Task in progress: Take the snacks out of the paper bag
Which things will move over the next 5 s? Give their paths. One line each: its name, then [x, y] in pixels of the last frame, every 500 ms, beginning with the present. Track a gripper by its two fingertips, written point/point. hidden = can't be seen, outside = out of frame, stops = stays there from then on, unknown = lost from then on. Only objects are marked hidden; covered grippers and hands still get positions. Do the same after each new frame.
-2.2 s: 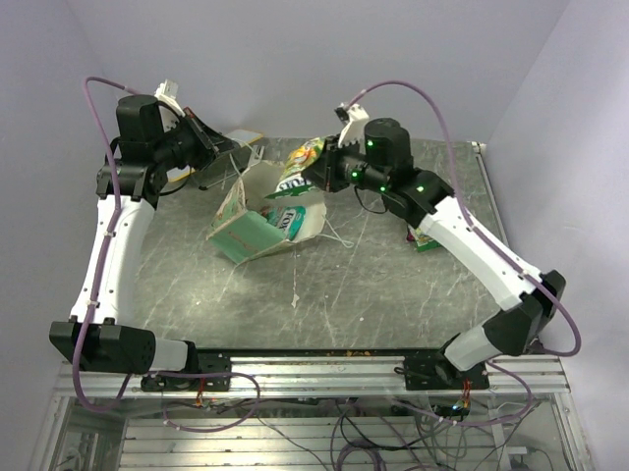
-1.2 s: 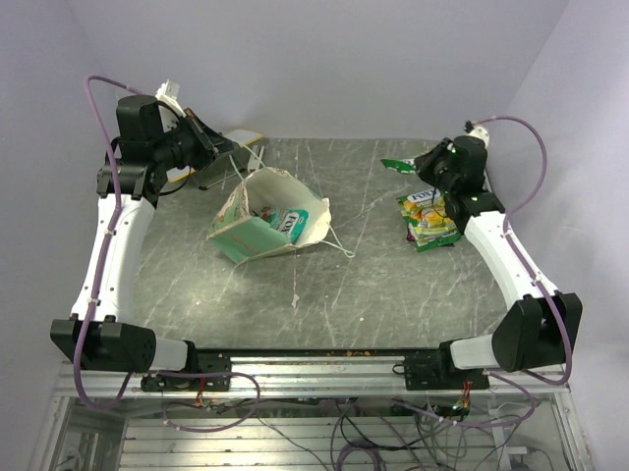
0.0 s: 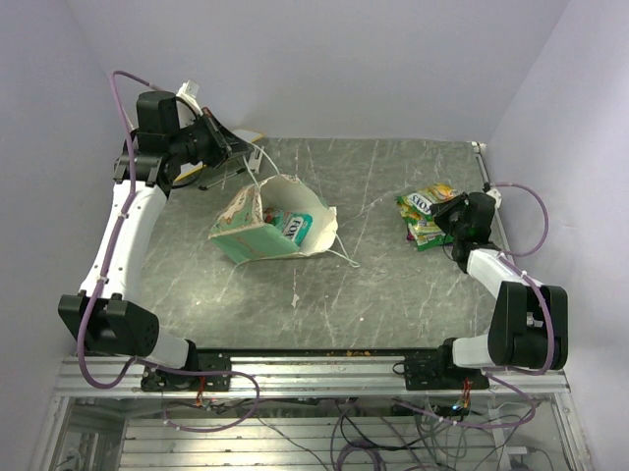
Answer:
green paper bag: [272, 222] [272, 222] [274, 222] [277, 224] [281, 232] [281, 235] [279, 236] [276, 236] [273, 232] stops
teal Fox's packet: [289, 229] [289, 229] [290, 229] [292, 231] [297, 235] [299, 237] [299, 237] hidden hidden hidden [305, 234]
robot's left gripper: [254, 149]/[256, 147] [256, 146]/[258, 145] [257, 146]/[259, 145] [262, 156]/[264, 154] [281, 185]/[283, 183] [286, 204]/[288, 202] [291, 193]/[293, 191] [292, 193]/[295, 192] [293, 194]/[295, 192] [292, 195]/[294, 193] [293, 188]/[296, 186]
robot's right gripper: [433, 207]/[435, 209] [431, 218]/[434, 222] [429, 214]/[441, 229] [434, 205]/[456, 223] [355, 210]/[379, 207] [320, 247]/[332, 237] [305, 254]/[320, 256] [295, 238]/[312, 249] [291, 236]/[296, 241] [288, 227]/[290, 228] [304, 233]/[307, 233]

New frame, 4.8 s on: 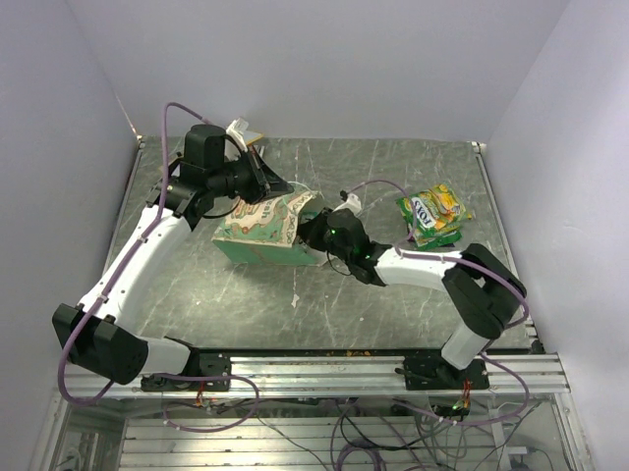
green paper bag: [271, 229] [273, 228] [276, 228] [278, 228] [278, 228] [278, 229] [275, 231] [269, 239] [271, 246] [270, 240] [269, 240]
teal Fox's packet: [298, 234] [321, 237] [355, 236] [403, 225] [409, 261] [407, 272] [408, 271] [409, 270] [409, 270] [409, 270] hidden
robot's left gripper: [293, 190]/[295, 188] [295, 183]/[297, 182] [289, 178]/[291, 176] [281, 181]/[283, 179] [280, 183]/[282, 181] [284, 196]/[285, 195] [298, 215]/[300, 214] [291, 218]/[294, 217] [290, 212]/[292, 211] [296, 199]/[298, 197] [291, 193]/[293, 192]
robot's right gripper: [298, 229]/[300, 230] [324, 229]/[327, 229] [368, 237]/[371, 236] [409, 237]/[412, 239] [411, 257]/[413, 259] [415, 247]/[435, 267] [333, 249]/[343, 248] [273, 283]/[280, 279] [287, 264]/[301, 260] [284, 241]/[300, 244] [255, 250]/[274, 235]

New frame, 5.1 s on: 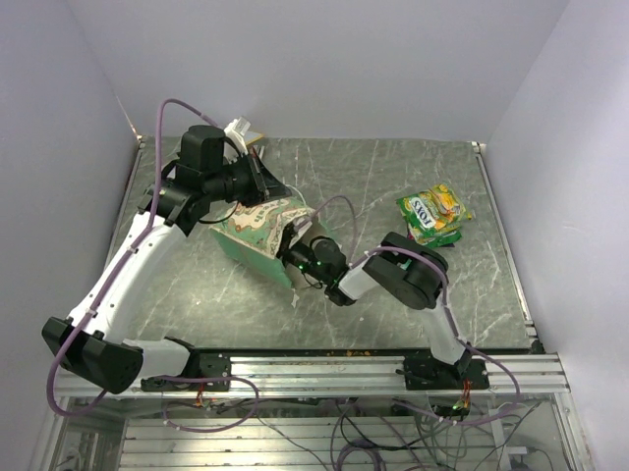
green paper bag: [268, 240] [257, 237] [253, 235] [251, 233] [251, 231] [256, 224] stops
purple snack packet: hidden hidden hidden hidden hidden hidden hidden hidden [267, 236] [268, 227] [281, 228]
robot's left gripper: [291, 193]/[293, 192] [291, 187]/[294, 186] [294, 195]/[296, 194] [256, 199]/[259, 197] [272, 197]/[274, 196] [280, 201]/[282, 200] [267, 198]/[270, 197] [271, 179]/[273, 177] [265, 174]/[267, 172] [265, 166]/[267, 164] [273, 168]/[274, 166]
robot's right gripper: [248, 252]/[267, 231] [231, 246]/[248, 219] [231, 222]/[245, 210] [264, 228]/[265, 227] [231, 242]/[249, 217] [221, 215]/[238, 202] [258, 208]/[259, 207] [254, 219]/[255, 218] [251, 203]/[252, 202] [265, 212]/[266, 211] [281, 222]/[282, 221]

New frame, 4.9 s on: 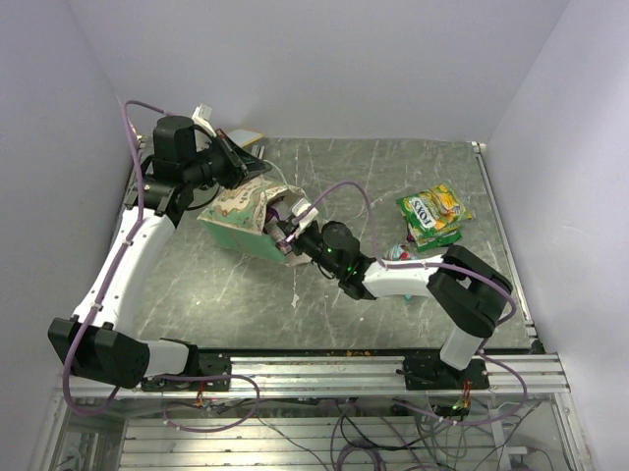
green paper bag: [254, 222] [257, 223] [260, 223] [262, 221] [263, 220] [264, 221] [265, 223] [267, 229] stops
purple snack packet: [278, 227] [290, 233] [315, 241] [354, 252] [394, 262] [403, 267] stops
small blue snack pack: hidden hidden [274, 226] [273, 225] [272, 224] [272, 224] [273, 226] [274, 228] [274, 235] [272, 238] [278, 236]
robot's left gripper: [269, 167]/[271, 165] [276, 165]/[278, 163] [270, 166]/[272, 164] [253, 166]/[255, 163] [253, 168]/[255, 165] [254, 168]/[256, 165] [255, 176]/[257, 174] [264, 179]/[265, 177] [274, 203]/[276, 202] [273, 215]/[275, 213] [289, 192]/[291, 190]
robot's right gripper: [277, 222]/[279, 221] [291, 223]/[292, 222] [317, 235]/[318, 234] [370, 246]/[372, 246] [416, 244]/[417, 244] [411, 253]/[413, 254] [405, 259]/[406, 260] [400, 248]/[419, 254] [342, 254]/[356, 241] [287, 282]/[291, 266] [279, 260]/[287, 250]

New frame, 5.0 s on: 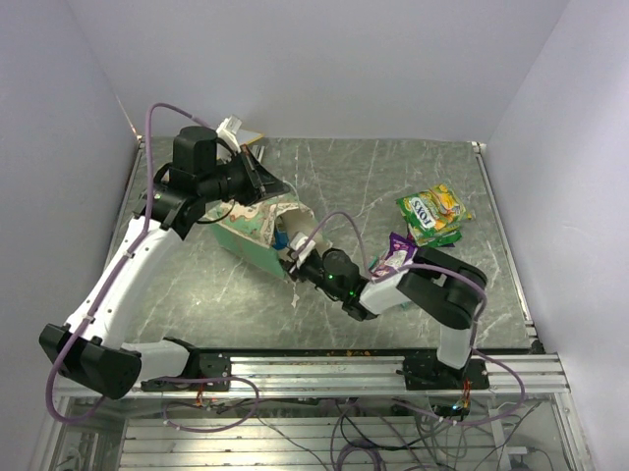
green paper bag: [264, 233] [262, 234] [245, 238] [239, 238] [242, 240] [242, 241] [244, 243] [244, 243] [247, 244] [247, 250] [252, 250]
small blue snack pack: [278, 235] [275, 233] hidden hidden hidden [253, 246] hidden hidden hidden [265, 258] [311, 246]
robot's left gripper: [289, 189]/[291, 188] [283, 197]/[285, 196] [284, 202]/[286, 200] [281, 200]/[283, 198] [269, 204]/[271, 202] [265, 219]/[268, 217] [267, 220]/[269, 219] [262, 229]/[264, 228] [254, 233]/[257, 232] [260, 220]/[262, 219] [270, 207]/[272, 206]
robot's right gripper: [276, 257]/[285, 245] [273, 245]/[285, 230] [258, 233]/[273, 217] [268, 229]/[271, 225] [275, 233]/[276, 232] [265, 244]/[270, 236] [234, 258]/[248, 237] [248, 253]/[253, 246] [260, 255]/[262, 252] [276, 264]/[277, 262] [322, 266]/[324, 264]

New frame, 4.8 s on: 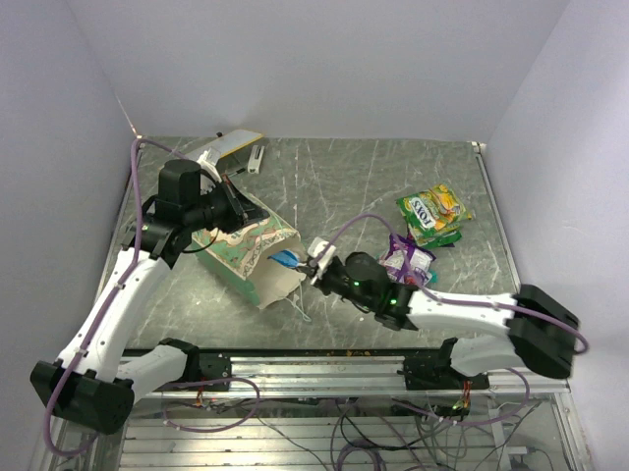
small blue snack pack: [283, 259] [356, 224] hidden hidden [441, 204] hidden hidden [440, 205] stops
robot's left gripper: [267, 214]/[269, 212] [265, 206]/[267, 204] [262, 202]/[265, 200] [264, 198]/[266, 196] [266, 198]/[268, 196] [265, 199]/[268, 197] [270, 204]/[272, 202] [262, 223]/[264, 222] [255, 240]/[258, 238] [255, 236]/[258, 235] [262, 231]/[264, 230]
robot's right gripper: [299, 266]/[301, 264] [356, 245]/[359, 244] [436, 196]/[439, 196] [442, 194]/[445, 195] [436, 205]/[441, 205] [423, 209]/[442, 209] [393, 203]/[417, 197] [289, 290]/[294, 274] [256, 284]/[259, 276] [240, 280]/[251, 261] [224, 268]/[236, 245]

